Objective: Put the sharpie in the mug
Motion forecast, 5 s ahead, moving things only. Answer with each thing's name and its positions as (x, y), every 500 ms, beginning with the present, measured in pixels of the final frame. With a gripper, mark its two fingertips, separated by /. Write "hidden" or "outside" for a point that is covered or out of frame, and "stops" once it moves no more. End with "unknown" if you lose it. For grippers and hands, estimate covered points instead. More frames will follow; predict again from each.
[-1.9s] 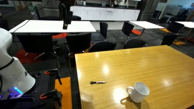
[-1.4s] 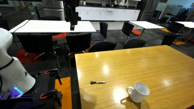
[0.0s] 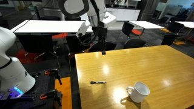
gripper: (105, 54)/(105, 45) (105, 64)/(106, 55) (105, 65)/(106, 56) (103, 73)/(104, 64) (103, 78)/(103, 68) (104, 80)/(103, 70) (102, 83)/(101, 73) (100, 86)/(100, 76) (101, 87)/(101, 78) (102, 88)/(101, 79) (102, 87)/(101, 80)

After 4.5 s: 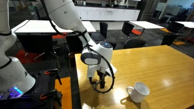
black and white sharpie: (98, 83) (98, 83) (98, 83) (98, 83) (99, 83) (105, 80) (112, 80) (118, 80) (122, 80) (126, 80) (129, 81)
gripper: (102, 88)/(101, 79) (102, 87)/(101, 80) (102, 86)/(101, 82) (102, 85)/(102, 83) (103, 84)/(103, 83) (109, 82)/(109, 80) (117, 81)/(117, 79) (123, 81)/(123, 79) (126, 80)/(126, 79) (130, 81)/(130, 79) (134, 82)/(134, 81)

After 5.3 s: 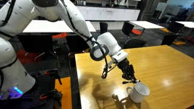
black and white sharpie: (131, 82) (134, 81) (137, 80) (143, 81) (148, 82) (148, 85) (143, 92) (137, 91) stops
gripper: (136, 83)/(136, 81) (138, 81)/(139, 80) (141, 80)/(142, 79) (148, 81)/(148, 80) (152, 82)/(153, 80) (154, 83)/(154, 81) (151, 86)/(155, 78) (148, 85)/(154, 74) (144, 81)/(150, 71) (137, 78)/(142, 69) (130, 75)/(134, 66)

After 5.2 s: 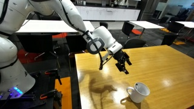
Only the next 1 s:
gripper: (128, 73)/(131, 65) (124, 71)/(124, 62) (117, 71)/(114, 63)

